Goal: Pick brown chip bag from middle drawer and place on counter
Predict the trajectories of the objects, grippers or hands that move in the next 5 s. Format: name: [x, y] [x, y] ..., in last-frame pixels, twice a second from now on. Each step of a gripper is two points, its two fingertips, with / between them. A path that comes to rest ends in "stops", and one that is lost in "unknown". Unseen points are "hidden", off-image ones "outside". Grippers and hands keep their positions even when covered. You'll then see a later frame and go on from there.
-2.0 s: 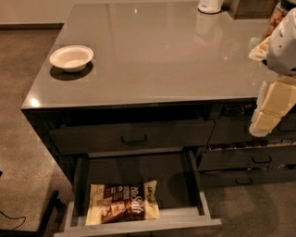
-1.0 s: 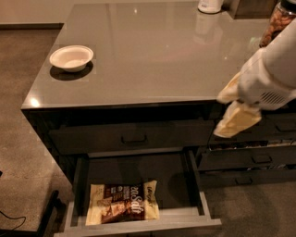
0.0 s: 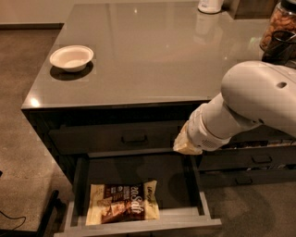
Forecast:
robot gripper with yellow fingers: [175, 149]/[178, 141] [175, 153]/[177, 144] [166, 164]/[169, 155] [154, 177]/[156, 168] [142, 186]/[146, 176] [143, 190]/[147, 179] [145, 191]/[148, 181] [145, 196]/[149, 179] [144, 207]/[149, 173] [143, 214]/[148, 169] [141, 214]/[146, 171]

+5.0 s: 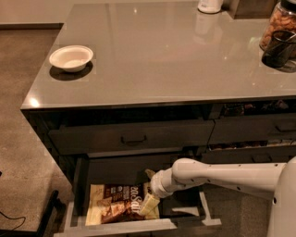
brown chip bag: [123, 203] [123, 203] [123, 203] [121, 203] [122, 203] [125, 200] [129, 194] [133, 186] [135, 181] [136, 178] [138, 175]
robot gripper with yellow fingers: [141, 214]/[146, 171] [140, 217]/[145, 175] [139, 221]/[144, 178] [137, 222]/[142, 181] [139, 217]/[142, 183] [141, 209]/[145, 183] [145, 203]/[149, 180] [149, 192]/[151, 172] [150, 185]/[152, 166] [151, 179]/[153, 161] [152, 174]/[154, 156]

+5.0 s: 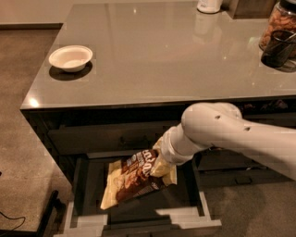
brown chip bag: [138, 175] [140, 154] [144, 121] [149, 81] [155, 39] [170, 35] [170, 30] [165, 34] [148, 45] [134, 57] [128, 69]
robot gripper with yellow fingers: [152, 174]/[154, 156] [155, 150]/[156, 134] [157, 114]/[158, 100] [161, 68]/[162, 54] [168, 21]/[168, 8] [186, 15]/[186, 5] [191, 6]/[191, 0] [183, 10]/[183, 4] [160, 24]/[160, 16] [144, 41]/[145, 32] [144, 63]/[145, 55]

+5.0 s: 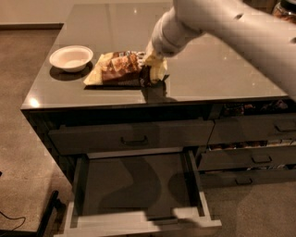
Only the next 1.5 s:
robot gripper with yellow fingers: [144, 63]/[145, 55] [143, 63]/[144, 55] [143, 63]/[145, 55] [143, 80]/[150, 39]

